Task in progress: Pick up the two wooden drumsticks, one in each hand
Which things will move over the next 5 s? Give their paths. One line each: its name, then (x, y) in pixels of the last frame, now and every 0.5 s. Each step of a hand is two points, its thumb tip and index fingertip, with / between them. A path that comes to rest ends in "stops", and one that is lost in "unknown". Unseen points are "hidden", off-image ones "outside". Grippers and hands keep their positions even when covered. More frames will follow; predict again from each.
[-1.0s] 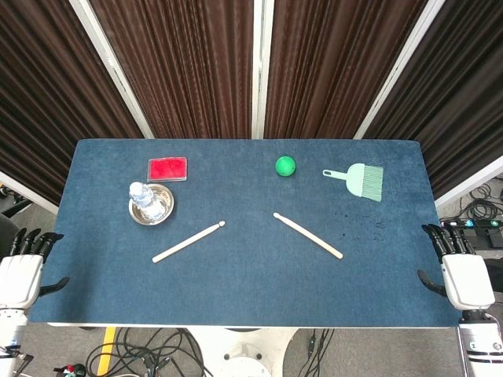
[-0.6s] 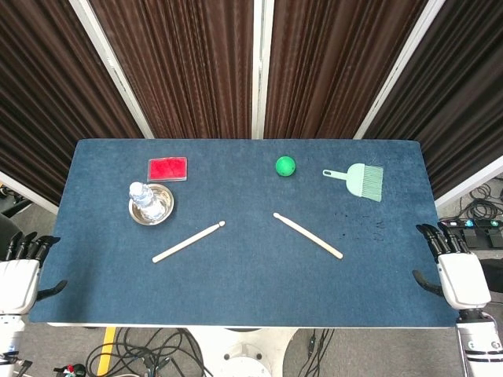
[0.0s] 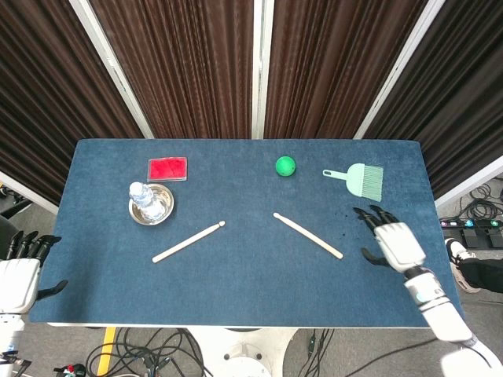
wooden drumstick: (308, 236) (308, 236) (308, 236) (309, 232) (310, 233) (309, 233) (309, 233) (309, 229) (309, 225) (325, 211) (346, 205)
left robot hand: (68, 281)/(61, 238) (65, 284)/(60, 241) (65, 286)/(61, 243) (65, 287)/(59, 243) (65, 287)/(59, 244) (64, 287)/(58, 245) (64, 288)/(59, 245) (65, 288)/(60, 245) (79, 276)/(77, 233) (119, 264)/(124, 229) (160, 264)/(165, 239)
right robot hand: (362, 249)/(354, 208) (332, 253)/(325, 212) (329, 254)/(322, 216) (334, 244)/(327, 213) (337, 236)/(332, 217) (332, 240)/(329, 225) (330, 240)/(327, 228) (329, 238)/(326, 227) (331, 235)/(328, 224) (348, 223)/(346, 213) (368, 219)/(367, 208)

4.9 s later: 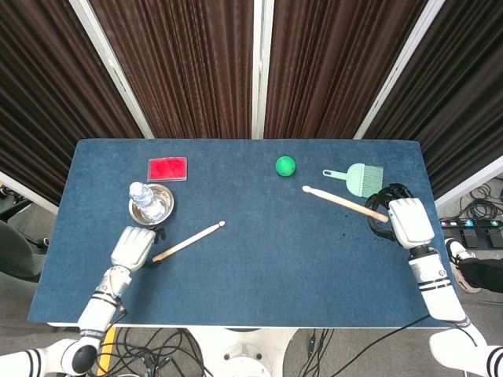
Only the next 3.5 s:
wooden drumstick: (346, 204) (345, 209) (345, 211) (345, 211) (348, 214) (335, 223) (294, 234) (253, 246)
wooden drumstick: (189, 242) (189, 242) (189, 242) (188, 240) (189, 239) (200, 238) (222, 236) (244, 233)
left robot hand: (158, 264)/(164, 238) (167, 262)/(166, 244) (172, 260)/(167, 247) (171, 258)/(167, 245) (172, 257)/(169, 245) (181, 257)/(178, 246) (199, 255)/(197, 243) (218, 253)/(216, 240)
right robot hand: (369, 218)/(367, 207) (367, 223)/(365, 211) (367, 225)/(365, 214) (367, 225)/(365, 214) (369, 229)/(367, 217) (356, 238)/(354, 226) (316, 248)/(313, 236) (277, 258)/(273, 247)

